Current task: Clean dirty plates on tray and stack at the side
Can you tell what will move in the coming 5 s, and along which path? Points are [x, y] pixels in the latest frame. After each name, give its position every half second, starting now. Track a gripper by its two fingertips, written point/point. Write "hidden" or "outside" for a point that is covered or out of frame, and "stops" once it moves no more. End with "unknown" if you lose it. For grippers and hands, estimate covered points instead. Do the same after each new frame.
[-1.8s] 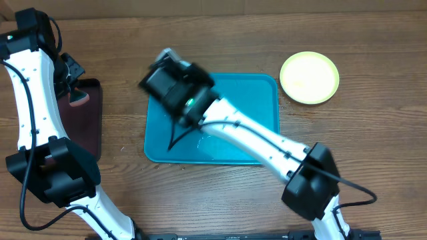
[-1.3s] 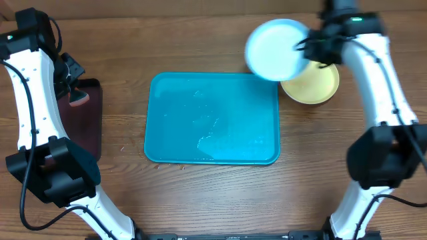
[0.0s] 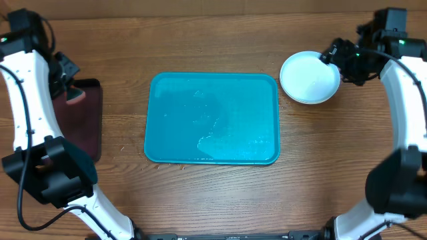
green and pink sponge: [74, 93] [71, 115] [76, 122] stops
robot's left gripper: [65, 89]/[65, 88] [61, 114]/[62, 113] [66, 125]/[77, 111] [44, 108]/[60, 87] [49, 112]/[72, 89] [82, 144]/[101, 114] [91, 148]/[108, 118] [100, 156]/[116, 128] [89, 149]/[107, 119] [77, 146]/[95, 115] [80, 145]/[97, 115]
robot's right gripper: [315, 56]/[336, 69] [242, 63]/[273, 65] [232, 69]/[263, 68] [250, 67]/[286, 66] [295, 103]/[338, 102] [296, 115]/[338, 114] [301, 107]/[344, 108] [313, 103]/[358, 106] [317, 103]/[362, 107] stops

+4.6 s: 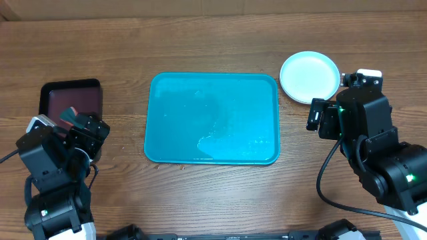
robot's left gripper: [77, 146]/[95, 115] [81, 145]/[98, 115] [89, 148]/[106, 118] [97, 155]/[114, 126] [103, 160]/[119, 132] [103, 161]/[120, 132] [103, 161]/[120, 132] [103, 161]/[120, 132] [95, 165]/[113, 137] [69, 154]/[96, 125] [85, 146]/[121, 133]
robot's right gripper: [317, 103]/[363, 107] [317, 103]/[363, 107] [323, 108]/[370, 112] [342, 128]/[381, 142] [331, 128]/[364, 136] [325, 128]/[359, 130] [318, 132]/[352, 134] stops

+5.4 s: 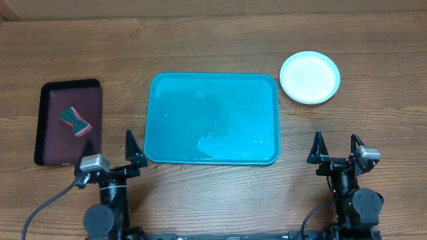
robot's left gripper: [92, 139]/[128, 131] [107, 145]/[141, 138] [107, 145]/[141, 138] stops

